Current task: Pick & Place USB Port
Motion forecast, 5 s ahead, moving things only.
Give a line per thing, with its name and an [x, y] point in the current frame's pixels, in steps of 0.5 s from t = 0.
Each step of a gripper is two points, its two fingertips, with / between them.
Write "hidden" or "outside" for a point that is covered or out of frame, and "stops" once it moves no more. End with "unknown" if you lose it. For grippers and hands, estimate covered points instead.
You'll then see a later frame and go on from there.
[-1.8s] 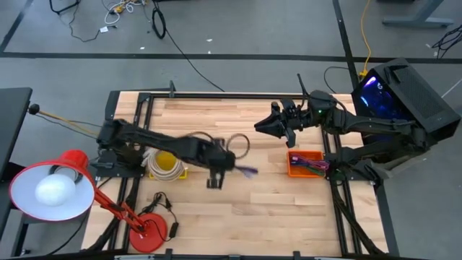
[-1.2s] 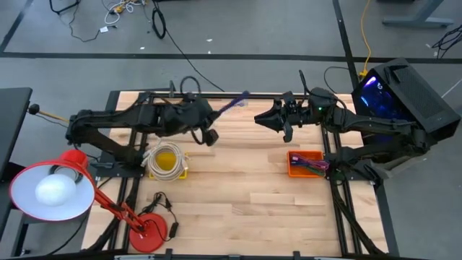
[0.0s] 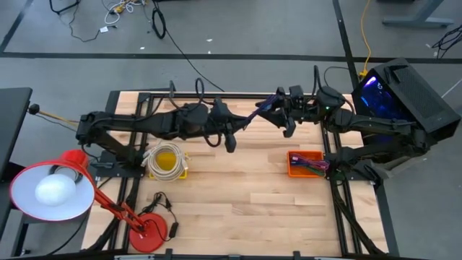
purple USB cable bundle: [261, 109] [263, 110] [267, 108] [289, 126] [316, 148] [313, 162] [310, 168] stops
robot's left gripper: [249, 120]/[249, 121] [252, 120]/[253, 121] [250, 118]/[252, 123] [237, 123]/[238, 127] stops
robot's right gripper: [257, 112]/[256, 104] [256, 110]/[256, 109] [256, 107]/[256, 107] [292, 121]/[292, 120] [311, 147]/[311, 147] [307, 164]/[307, 164] [304, 169]/[305, 169] [300, 168]/[301, 168] [302, 170]/[303, 170] [305, 171]/[306, 170] [301, 171]/[302, 168]

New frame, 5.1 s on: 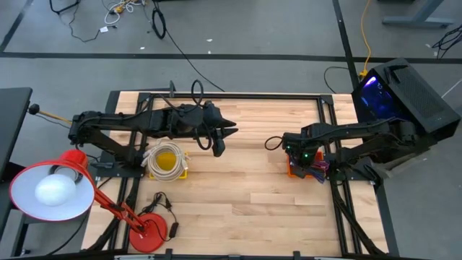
robot's left gripper: [236, 124]/[237, 129] [236, 124]/[237, 129] [236, 124]/[237, 129] [236, 124]/[237, 129] [236, 125]/[237, 130] [236, 125]/[237, 129] [235, 125]/[237, 130] [217, 120]/[219, 125] [187, 121]/[188, 127] [163, 120]/[164, 125] [170, 135]/[172, 139]
robot's right gripper: [301, 171]/[302, 168] [301, 168]/[302, 166] [303, 165]/[304, 162] [297, 162]/[299, 159] [293, 161]/[295, 158] [292, 163]/[294, 161] [282, 154]/[284, 152] [263, 130]/[263, 126] [283, 132]/[282, 128] [295, 134]/[295, 130] [305, 132]/[304, 129]

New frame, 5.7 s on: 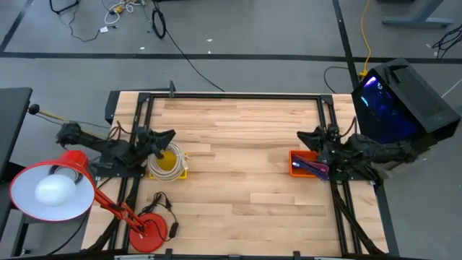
robot's left gripper: [174, 131]/[175, 133] [176, 128]/[177, 130] [176, 128]/[177, 130] [172, 120]/[174, 122] [169, 116]/[171, 117] stops
robot's right gripper: [298, 135]/[298, 133] [290, 142]/[290, 140] [291, 142]/[291, 140] [294, 129]/[295, 127] stops

